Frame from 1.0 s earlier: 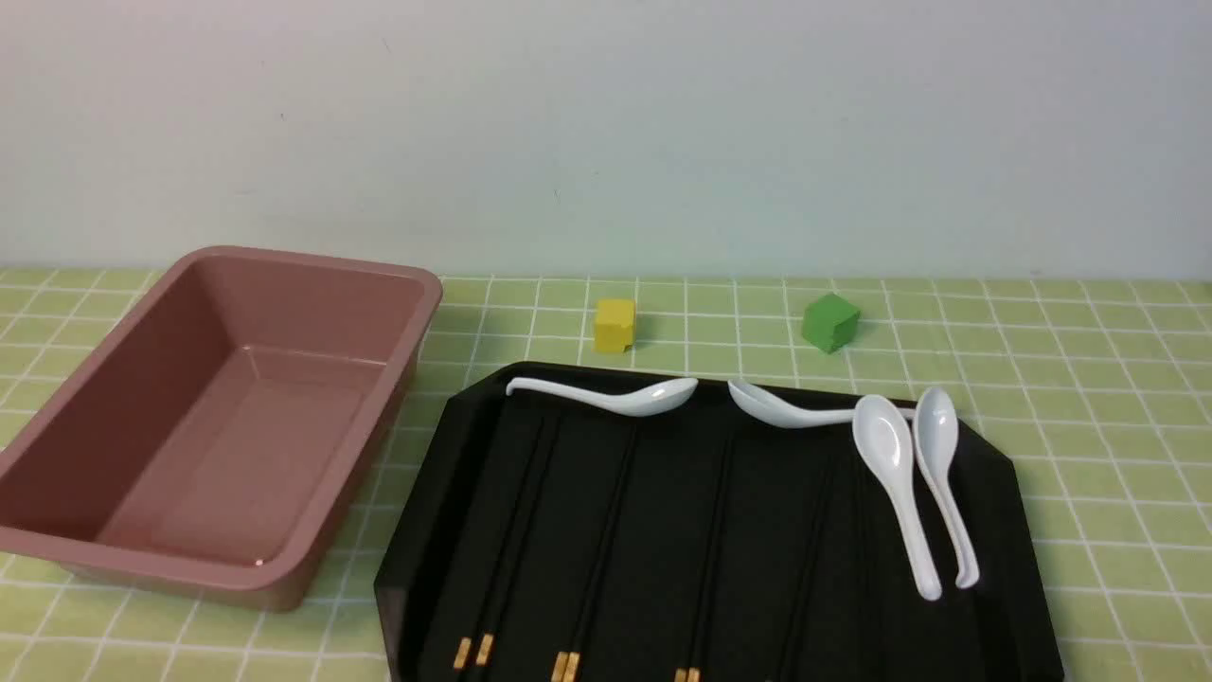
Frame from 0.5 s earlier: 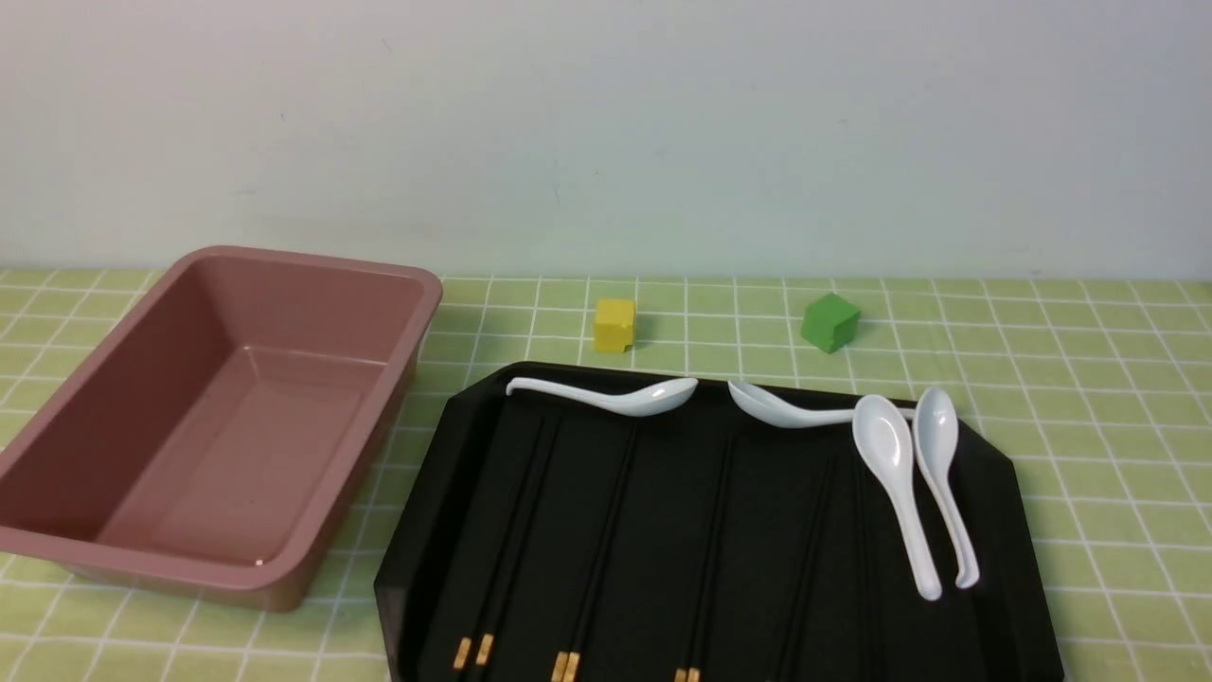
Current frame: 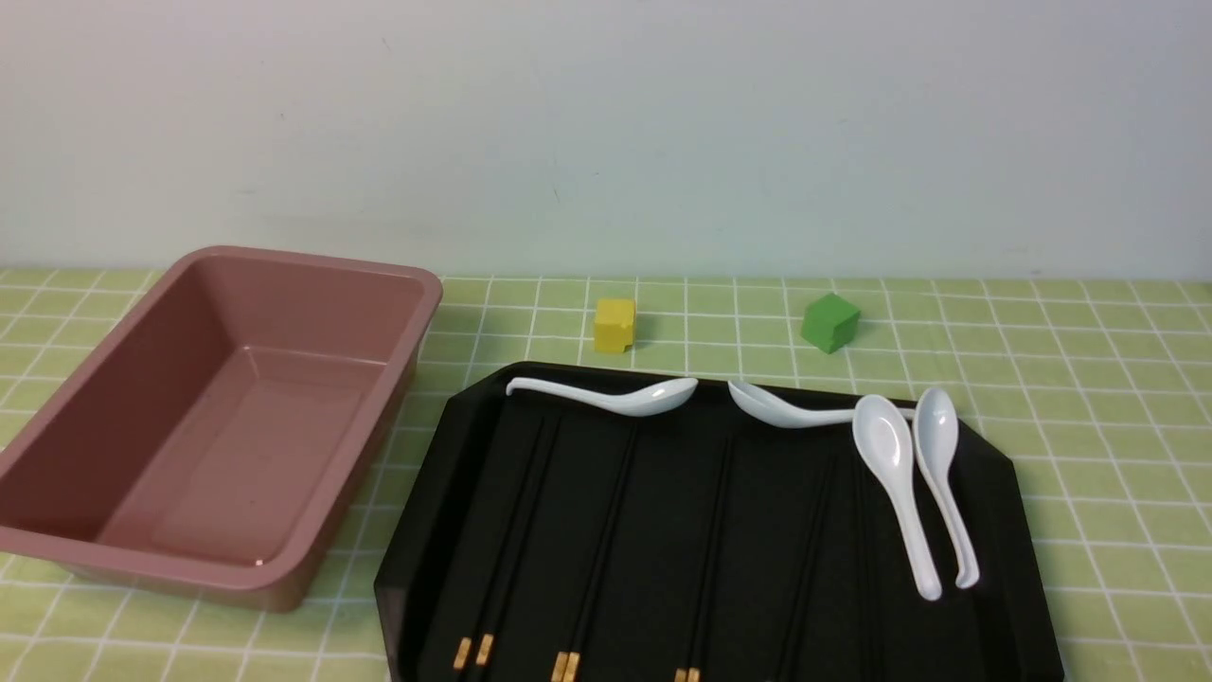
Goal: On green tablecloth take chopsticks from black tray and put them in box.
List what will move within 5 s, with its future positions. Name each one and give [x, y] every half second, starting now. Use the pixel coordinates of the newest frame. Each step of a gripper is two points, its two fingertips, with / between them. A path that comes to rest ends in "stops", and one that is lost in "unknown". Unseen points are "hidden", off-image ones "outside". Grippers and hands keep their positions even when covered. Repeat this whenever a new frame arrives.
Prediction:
pair of black chopsticks with gold ends: [509, 544] [509, 544] [509, 544] [509, 544] [509, 544] [509, 544] [510, 543] [512, 541] [512, 513] [460, 468] [331, 456]
robot's left gripper: outside outside outside/[105, 664] outside [312, 611]/[312, 611] [430, 583]/[471, 581] [467, 595]/[521, 593] [475, 597]/[527, 596] [490, 596]/[508, 596] [450, 382]/[470, 378] [171, 395]/[192, 391]

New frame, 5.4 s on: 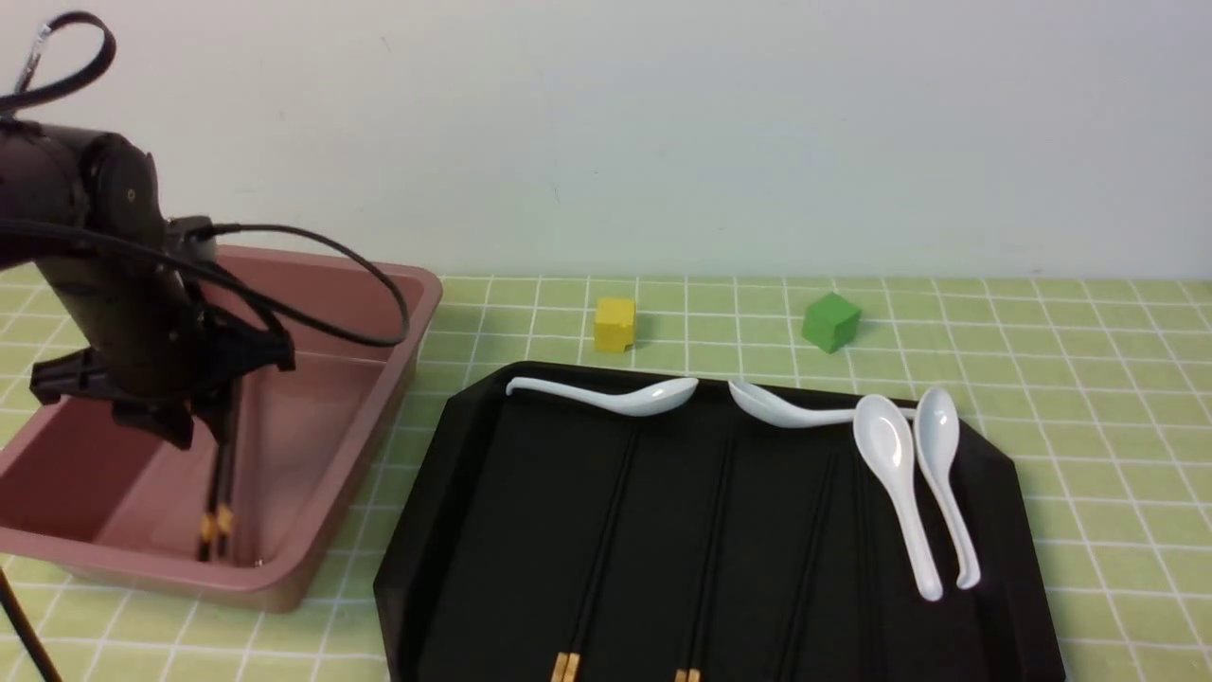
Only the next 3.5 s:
robot's left gripper: [193, 436]/[227, 431] [76, 291]/[76, 291] outside outside outside outside outside outside

